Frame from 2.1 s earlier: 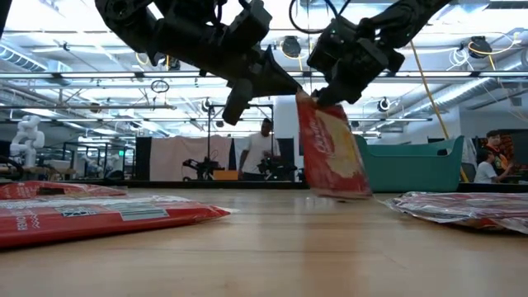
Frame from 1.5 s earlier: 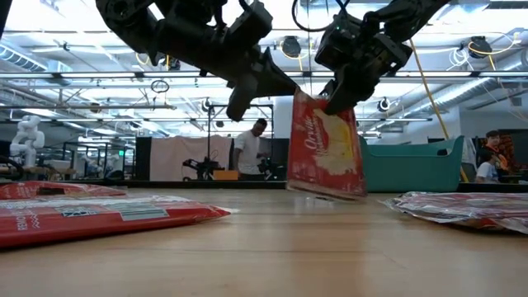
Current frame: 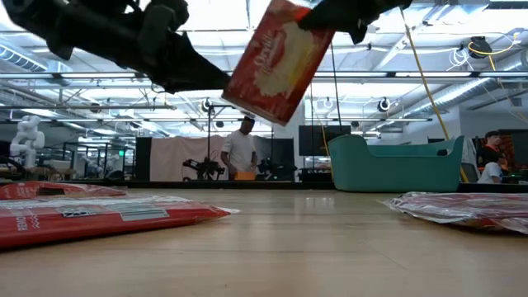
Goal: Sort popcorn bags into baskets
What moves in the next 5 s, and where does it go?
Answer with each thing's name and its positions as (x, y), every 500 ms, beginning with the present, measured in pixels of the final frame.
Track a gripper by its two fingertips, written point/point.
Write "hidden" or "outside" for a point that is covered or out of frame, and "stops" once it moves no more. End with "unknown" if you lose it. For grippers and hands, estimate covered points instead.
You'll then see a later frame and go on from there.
red popcorn bag: (279, 59) (284, 54) (289, 48) (291, 37) (297, 32) (302, 35) (309, 34) (333, 55) (353, 82) (364, 102) (370, 124)
robot's left gripper: (229, 85)/(230, 80) (231, 73)/(234, 58) (246, 79)/(250, 67) (280, 53)/(280, 52) (282, 37)/(282, 36) (287, 50)/(287, 49) (285, 22)/(286, 21) (319, 65)/(320, 65) (344, 77)/(345, 77) (347, 101)/(349, 100) (353, 110)/(356, 109)
robot's right gripper: (301, 24)/(301, 24) (313, 13)/(313, 13) (317, 16)/(317, 16) (318, 7)/(318, 7) (324, 6)/(325, 8) (329, 54)/(336, 57) (341, 91)/(347, 94) (361, 87)/(361, 91) (402, 108)/(397, 113) (411, 83)/(403, 89) (411, 69)/(403, 77)

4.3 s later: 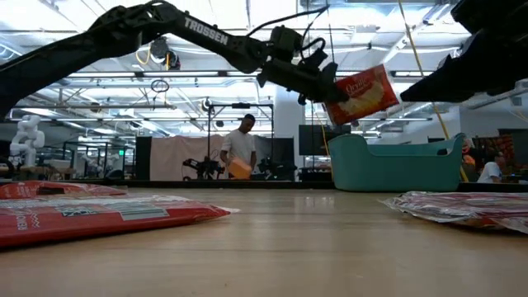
red popcorn bag: (361, 95) (368, 117) hidden hidden hidden hidden hidden hidden hidden hidden hidden
red popcorn bag: (54, 191) (54, 191) (54, 191) (54, 191) (54, 191) (54, 191) (54, 191) (54, 191) (57, 192) (64, 192) (73, 192)
robot's left gripper: (346, 97)/(348, 96) (350, 112)/(352, 111) (352, 117)/(355, 116) (337, 110)/(339, 108) (342, 130)/(343, 130) (274, 119)/(275, 119) (170, 144)/(177, 133) (69, 143)/(63, 135) outside (16, 200)/(36, 195) (64, 187)/(80, 186)
robot's right gripper: (411, 91)/(404, 98) (411, 71)/(403, 79) (411, 68)/(403, 76) (405, 76)/(401, 82) (429, 91)/(419, 103) (418, 97)/(409, 109) (408, 100)/(393, 115) (403, 97)/(386, 110) (395, 82)/(379, 96) (397, 87)/(379, 99) (381, 94)/(367, 103)

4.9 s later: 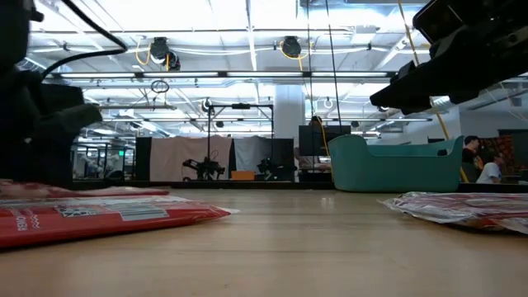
red popcorn bag: (73, 192) (74, 193) (86, 191) (132, 172) (198, 142) (208, 135) (216, 135) (272, 108) (332, 78) (355, 93) (363, 121)
robot's left gripper: (52, 195)/(69, 193) (104, 168)/(121, 166) (114, 203)/(119, 198) (183, 147)/(183, 147) (220, 94)/(220, 94) (227, 83)/(227, 83) (229, 78)/(230, 76) (221, 75)/(230, 73) (221, 83)/(228, 80) stops
robot's right gripper: (388, 91)/(373, 101) (364, 97)/(354, 106) (359, 94)/(351, 104) (334, 87)/(332, 100) (255, 75)/(265, 91) (236, 111)/(247, 122) (235, 118)/(235, 119) (293, 98)/(293, 98) (351, 49)/(351, 50) (375, 82)/(375, 82) (374, 105)/(375, 106)

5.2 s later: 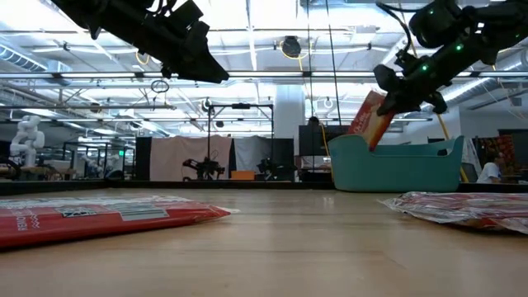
red popcorn bag: (367, 127) (386, 147) (394, 161) stops
red popcorn bag: (95, 219) (95, 219) (95, 219) (95, 219) (95, 219) (107, 218) (144, 203) (200, 170) (214, 155) (212, 158) (209, 161)
robot's left gripper: (223, 80)/(229, 78) (223, 81)/(229, 78) (222, 86)/(227, 82) (174, 98)/(175, 86) (49, 161)/(21, 127) outside (67, 210)/(65, 210) (179, 118)/(179, 118) (199, 106)/(199, 106) (203, 107)/(203, 107) (208, 96)/(207, 96)
robot's right gripper: (378, 112)/(380, 113) (398, 129)/(409, 129) (376, 115)/(385, 117) (367, 72)/(364, 84) (384, 73)/(375, 87) (409, 84)/(393, 101) (393, 59)/(380, 78) (375, 65)/(367, 80) (332, 82)/(331, 92) (279, 105)/(282, 120) (283, 131)/(281, 141)

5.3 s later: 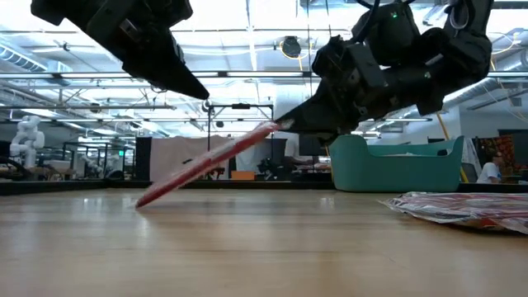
red popcorn bag: (208, 163) (210, 156) (212, 152) (216, 136) (217, 95) (214, 65) (221, 66) (229, 76) (231, 85) (237, 91) (248, 90)
robot's left gripper: (208, 97)/(208, 97) (189, 124)/(189, 122) (212, 142)/(207, 129) (211, 130)/(210, 129) (211, 81)/(210, 81) (200, 52)/(200, 54) (210, 63)/(209, 65) (220, 61)/(220, 64) (224, 71)/(223, 74) (227, 82)/(226, 85) (240, 83)/(240, 86)
robot's right gripper: (277, 125)/(276, 126) (275, 115)/(275, 115) (265, 103)/(265, 103) (265, 97)/(265, 97) (297, 77)/(302, 86) (284, 24)/(287, 56) (272, 33)/(277, 68) (262, 45)/(264, 75) (259, 61)/(262, 91) (261, 75)/(265, 104) (266, 82)/(269, 102)

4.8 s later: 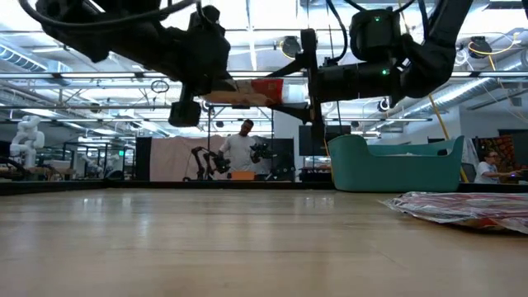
red popcorn bag: (243, 92) (254, 87) (272, 82) (342, 95) (367, 116) (374, 134) (384, 146) (391, 155) stops
robot's left gripper: (237, 84)/(237, 87) (240, 79)/(239, 90) (221, 74)/(231, 93) (232, 95)/(243, 103) (242, 96)/(249, 102) (249, 97)/(256, 101) (251, 97)/(258, 100) (251, 99)/(258, 101) (260, 105)/(263, 104) (287, 69)/(292, 59) (402, 126)/(441, 111)
robot's right gripper: (264, 79)/(268, 104) (270, 84)/(271, 90) (289, 67)/(289, 67) (357, 67)/(357, 67) (375, 97)/(375, 97) (372, 120)/(373, 120) (385, 134)/(393, 135) (376, 122)/(388, 124) (370, 76)/(371, 87) (398, 78)/(387, 93) (444, 93)/(420, 108)

